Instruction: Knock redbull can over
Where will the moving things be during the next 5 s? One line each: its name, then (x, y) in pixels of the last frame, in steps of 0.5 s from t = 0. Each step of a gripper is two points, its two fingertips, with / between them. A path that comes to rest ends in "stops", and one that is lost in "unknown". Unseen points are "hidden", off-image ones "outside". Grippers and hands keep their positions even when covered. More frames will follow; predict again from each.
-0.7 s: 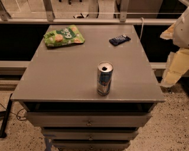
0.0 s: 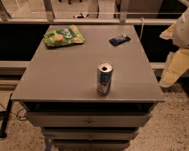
blue and silver Red Bull can: (105, 78) (105, 78) (105, 78) (105, 78) (105, 78) (104, 77) (105, 69) (105, 59) (93, 55) (82, 57) (77, 59)
white gripper with yellow fingers: (161, 85)/(160, 36) (147, 88)/(150, 43) (130, 92)/(136, 50) (112, 97)/(119, 56) (95, 95)/(105, 62) (93, 84)/(100, 66) (94, 74)/(100, 60) (95, 65)/(99, 52) (85, 63)/(89, 51) (76, 66)/(79, 53) (72, 69)/(74, 56)

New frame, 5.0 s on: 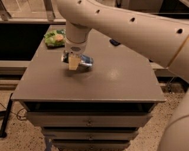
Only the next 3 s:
blue and silver Red Bull can: (77, 59) (74, 59) (66, 61) (60, 64) (60, 67) (60, 69) (61, 65)
white gripper with yellow fingers: (72, 69)/(74, 56) (69, 69)/(71, 56) (66, 73)/(69, 52) (63, 78)/(67, 48) (67, 79)/(71, 47) (79, 77)/(82, 44) (100, 72)/(101, 39)

